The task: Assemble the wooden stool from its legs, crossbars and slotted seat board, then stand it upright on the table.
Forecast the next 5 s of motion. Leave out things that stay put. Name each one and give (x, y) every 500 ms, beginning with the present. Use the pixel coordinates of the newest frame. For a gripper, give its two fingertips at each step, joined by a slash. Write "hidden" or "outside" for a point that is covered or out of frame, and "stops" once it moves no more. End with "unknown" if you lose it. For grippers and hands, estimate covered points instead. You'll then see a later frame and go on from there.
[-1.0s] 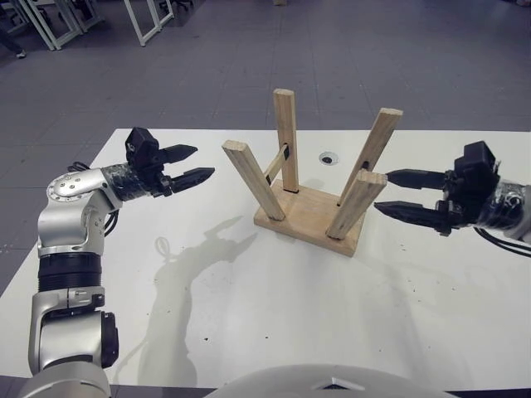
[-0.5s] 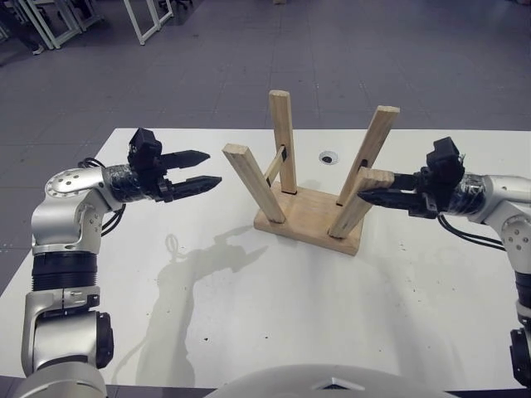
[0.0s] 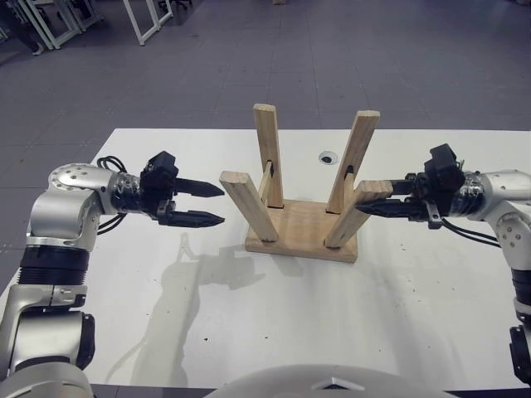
wooden stool: (303, 197) (301, 196) (299, 196) (295, 199) (295, 197) (295, 196) (294, 195) (293, 194) (301, 209) (295, 187) (295, 187)
left gripper: (225, 193)/(226, 220) (190, 62)/(189, 104) outside (246, 122)/(262, 138) (199, 97)/(201, 117) (201, 119)/(202, 138) (218, 153)/(221, 172) (231, 182)/(236, 200) (230, 135)/(224, 137) (222, 120)/(218, 101) (220, 206)/(227, 226)
right gripper: (363, 187)/(355, 207) (360, 187)/(353, 206) (357, 187)/(348, 206) (355, 191)/(347, 209) (355, 190)/(347, 207) (355, 187)/(347, 204) (355, 184)/(347, 202) (354, 182)/(347, 200) (376, 153)/(371, 161) (365, 141)/(368, 126) (377, 216)/(372, 233)

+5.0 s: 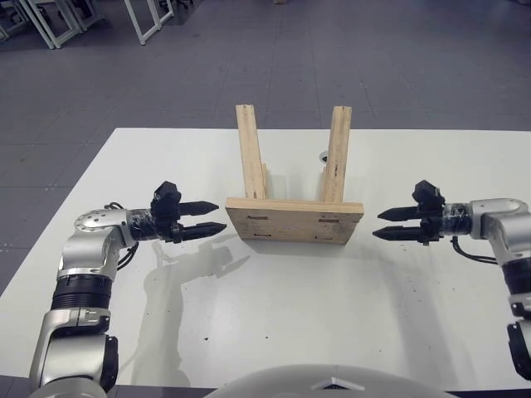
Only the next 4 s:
wooden stool: (295, 187) (295, 187) (299, 185) (300, 111) (279, 105) (264, 115) (268, 117) (264, 121) (263, 115)
left gripper: (220, 206)/(227, 226) (238, 211)/(243, 230) (241, 208)/(243, 222) (230, 118)/(228, 108) (215, 93)/(212, 79) (201, 96)/(197, 79) (161, 35)/(153, 27) (206, 56)/(220, 52) (192, 58)/(219, 58)
right gripper: (377, 216)/(372, 233) (350, 214)/(344, 234) (353, 207)/(350, 221) (372, 98)/(373, 87) (356, 95)/(357, 83) (347, 104)/(344, 91) (354, 105)/(349, 90) (340, 134)/(335, 128) (353, 143)/(338, 142)

